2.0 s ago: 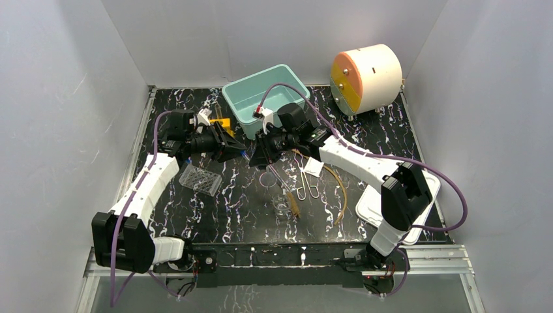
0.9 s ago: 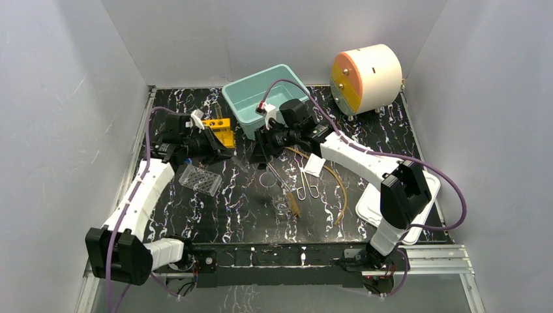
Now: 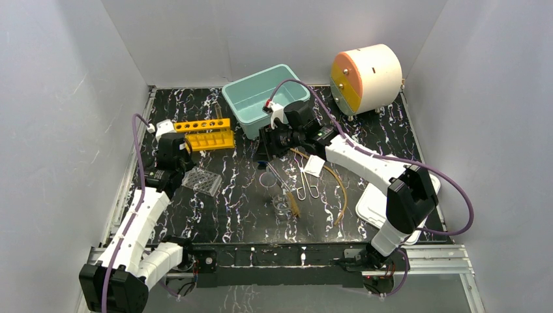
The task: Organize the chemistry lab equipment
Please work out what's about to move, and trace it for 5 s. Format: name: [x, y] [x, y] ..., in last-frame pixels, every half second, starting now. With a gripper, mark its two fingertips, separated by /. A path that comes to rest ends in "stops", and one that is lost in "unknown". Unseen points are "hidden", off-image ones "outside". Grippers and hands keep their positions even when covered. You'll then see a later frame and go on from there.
robot's left gripper: [183, 159]/[185, 158] [178, 163]/[181, 161] [187, 162]/[190, 160] [186, 161]/[189, 160] [188, 160]/[191, 159] [189, 160]/[191, 159] [189, 162]/[191, 161] [190, 164]/[192, 163] [187, 165]/[193, 161] [180, 156]/[194, 147] [192, 154]/[209, 145]
robot's right gripper: [253, 158]/[262, 154] [254, 159]/[262, 154] [254, 159]/[262, 155] [255, 158]/[263, 154] [256, 158]/[264, 154] [256, 159]/[265, 155] [256, 159]/[265, 155] [256, 159]/[265, 155] [257, 159]/[265, 155] [257, 158]/[265, 154] [264, 158]/[275, 154]

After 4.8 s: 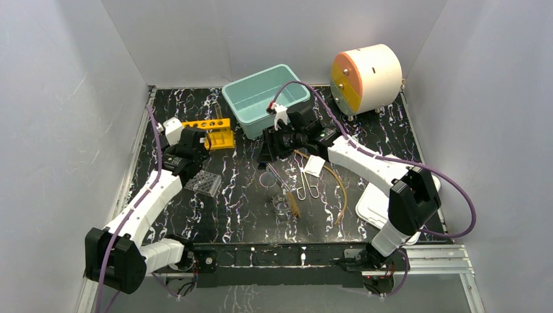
clear plastic funnel: [268, 180] [268, 180] [268, 180] [267, 180] [265, 182] [264, 183] [260, 181] [260, 124] [261, 99] hidden hidden
robot's left gripper: [182, 160]/[197, 152] [200, 155]/[219, 145] [198, 161]/[218, 150] [197, 165]/[217, 155] [195, 168]/[216, 158] [195, 162]/[216, 151] [192, 149]/[213, 138] [190, 137]/[211, 125] [201, 131]/[221, 120] [204, 133]/[225, 122] [206, 133]/[226, 122]
robot's right gripper: [257, 159]/[266, 155] [269, 162]/[283, 158] [264, 176]/[276, 173] [264, 167]/[265, 167] [258, 170]/[268, 168] [259, 176]/[266, 173] [261, 172]/[262, 172] [264, 115]/[264, 115] [266, 96]/[266, 96] [279, 107]/[280, 107] [282, 116]/[282, 116]

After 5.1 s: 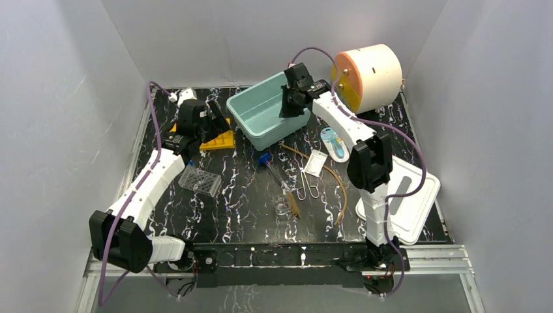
robot's right gripper: [281, 116]/[282, 116] [264, 120]/[264, 120] [264, 125]/[265, 125] [265, 121]/[274, 120] [285, 104]/[300, 102] [295, 171]/[310, 167] [278, 179]/[285, 177] [283, 180]/[286, 179] [284, 186]/[290, 184] [288, 189]/[292, 188] [287, 189]/[287, 189]

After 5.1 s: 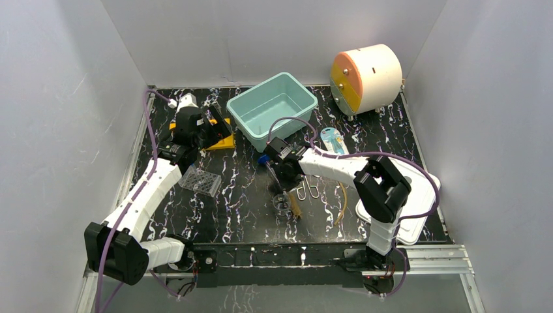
brown test tube brush: [293, 200] [291, 192] [297, 159] [285, 110] [270, 108] [274, 117] [276, 120] hidden hidden hidden hidden
robot's left gripper: [208, 137]/[229, 126] [209, 138]/[230, 127] [224, 136]/[243, 127] [213, 140]/[234, 129] [204, 141]/[225, 130] [201, 142]/[223, 131] [199, 145]/[222, 134] [198, 145]/[221, 135] [199, 145]/[222, 135] [205, 143]/[227, 133] [210, 143]/[232, 132]
robot's right gripper: [287, 189]/[287, 189] [287, 180]/[287, 180] [300, 147]/[300, 147] [283, 89]/[283, 89] [276, 96]/[276, 96] [283, 110]/[283, 110] [287, 115]/[287, 115] [286, 113]/[291, 117] [284, 94]/[293, 99] [306, 113]/[326, 117] [288, 171]/[309, 165]

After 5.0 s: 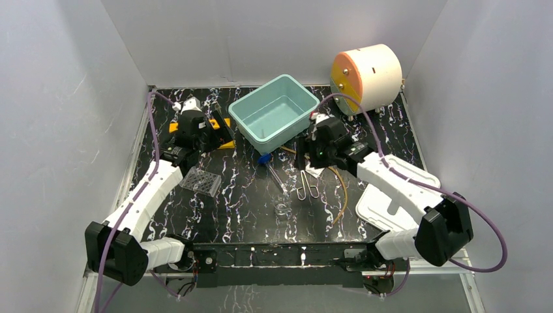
robot's left gripper: [210, 142]/[232, 132] [210, 141]/[231, 129] [250, 166]/[270, 165] [265, 196]/[284, 209] [272, 195]/[284, 215] [280, 193]/[288, 208] [283, 190]/[290, 202] [293, 145]/[303, 155] [278, 95]/[291, 99] [274, 106]/[287, 109] [273, 105]/[285, 108]
robot's right gripper: [295, 164]/[315, 161] [278, 194]/[298, 182] [298, 178]/[319, 177] [318, 180]/[338, 189] [322, 183]/[340, 193] [323, 180]/[341, 191] [325, 180]/[344, 191] [328, 174]/[347, 185] [327, 162]/[345, 171] stops

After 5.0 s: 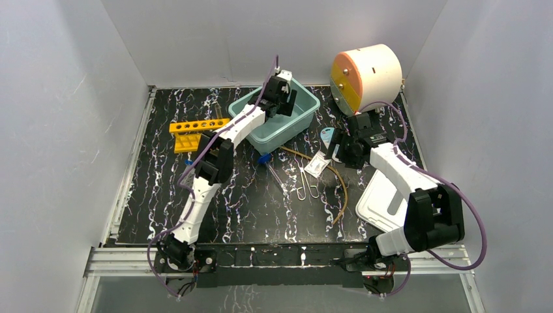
small white packet: [317, 164] [317, 164] [317, 164] [317, 164] [316, 166] [313, 170] [310, 171] stops
robot's left gripper: [270, 104]/[287, 108] [268, 84]/[290, 89] [252, 96]/[278, 100] [251, 124]/[275, 124] [252, 118]/[276, 120] [254, 116]/[277, 118] [254, 117]/[277, 119] [259, 130]/[281, 131] [265, 139]/[286, 141] [284, 157]/[301, 160] [285, 174]/[301, 173]
robot's right gripper: [327, 158]/[346, 165] [326, 158]/[346, 164] [324, 161]/[341, 164] [317, 153]/[333, 153] [311, 155]/[323, 154] [315, 159]/[319, 159] [317, 159]/[317, 159] [316, 154]/[316, 154] [306, 172]/[319, 176] [312, 168]/[319, 170] [311, 167]/[317, 169]

